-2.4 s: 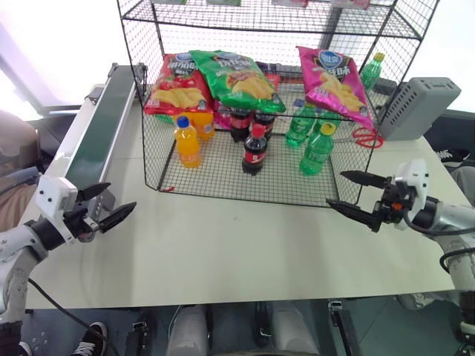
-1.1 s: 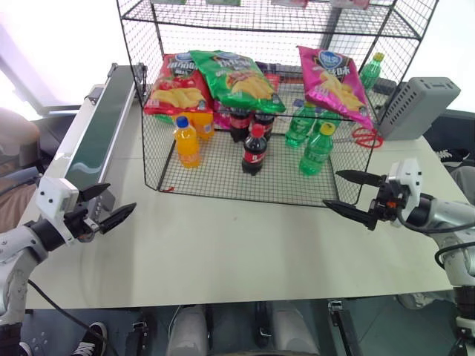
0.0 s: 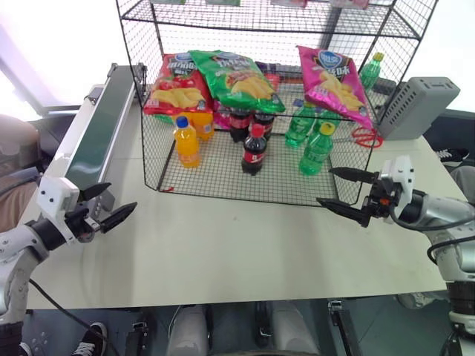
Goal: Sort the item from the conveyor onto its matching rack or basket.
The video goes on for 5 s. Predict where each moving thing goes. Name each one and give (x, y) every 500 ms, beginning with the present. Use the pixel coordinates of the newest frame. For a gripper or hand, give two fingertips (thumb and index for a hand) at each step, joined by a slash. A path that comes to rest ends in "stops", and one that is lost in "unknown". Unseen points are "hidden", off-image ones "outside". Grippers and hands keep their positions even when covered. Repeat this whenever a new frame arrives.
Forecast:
pink chip bag: (334, 85) (334, 85) (334, 85) (335, 86) (251, 70) (146, 49) (94, 28) (112, 68) (112, 93) (105, 109) (95, 129)
left gripper: (112, 183)/(137, 202) (112, 183)/(137, 202) (114, 183)/(139, 202) (117, 181)/(142, 201) (118, 181)/(143, 200) (118, 180)/(143, 199) (116, 181)/(141, 200) (105, 187)/(131, 204) (78, 179)/(109, 201) (27, 194)/(62, 226) (24, 212)/(50, 243)
right gripper: (328, 171)/(315, 198) (328, 170)/(315, 197) (328, 170)/(315, 197) (328, 170)/(315, 197) (326, 169)/(314, 197) (324, 169)/(312, 197) (319, 167)/(306, 197) (304, 167)/(294, 197) (283, 172)/(276, 203) (252, 174)/(247, 207) (240, 177)/(237, 211)
hand on the left: outside outside outside (46, 68)/(59, 68) outside outside outside (1, 13)/(7, 8) (3, 19)/(17, 15) outside outside
hand on the right: outside outside (217, 35)/(260, 44) (277, 52)/(303, 51) (211, 45)/(232, 38) (110, 32)/(129, 20) (77, 29)/(84, 22) (109, 60)/(121, 56) (44, 70)/(56, 75) outside outside

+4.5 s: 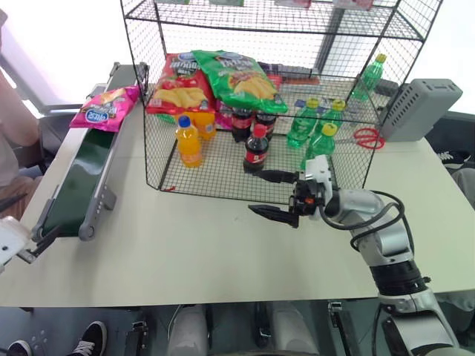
pink chip bag: (105, 109) (95, 129) (84, 152) (73, 180) (63, 210) (64, 208) (81, 184) (142, 177) (194, 178) (207, 187) (228, 184)
left gripper: (27, 194)/(62, 226) (24, 212)/(50, 243) (30, 215)/(52, 245) (32, 213)/(54, 244) (43, 211)/(52, 234) (56, 213)/(59, 224) (75, 185)/(80, 188) (131, 174)/(138, 179) (178, 172)/(184, 179) (186, 177)/(193, 185) (182, 175)/(188, 192)
right gripper: (252, 174)/(247, 207) (240, 177)/(237, 211) (231, 185)/(229, 221) (226, 187)/(225, 224) (227, 188)/(225, 224) (228, 185)/(226, 223) (238, 176)/(235, 211) (247, 185)/(252, 216) (252, 194)/(260, 221) (243, 201)/(245, 214) (257, 201)/(257, 210)

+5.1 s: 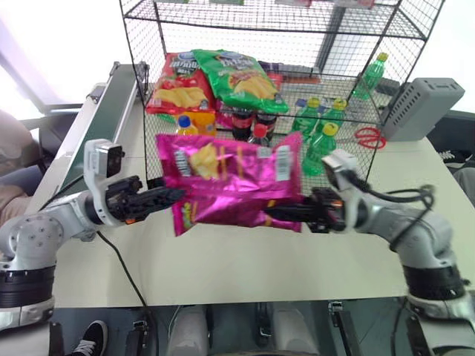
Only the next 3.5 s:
pink chip bag: (232, 183) (340, 114) (354, 93) (341, 83) (333, 73) (330, 78) (326, 84) (325, 86)
left gripper: (180, 174)/(186, 193) (186, 165)/(190, 185) (197, 166)/(202, 191) (196, 162)/(204, 188) (193, 156)/(204, 184) (194, 155)/(205, 183) (195, 155)/(206, 182) (191, 157)/(205, 185)
right gripper: (260, 201)/(261, 210) (342, 150)/(338, 159) (373, 110)/(366, 117) (374, 94)/(365, 100) (358, 80)/(352, 90) (354, 78)/(337, 101) (350, 77)/(323, 112) (352, 75)/(319, 114)

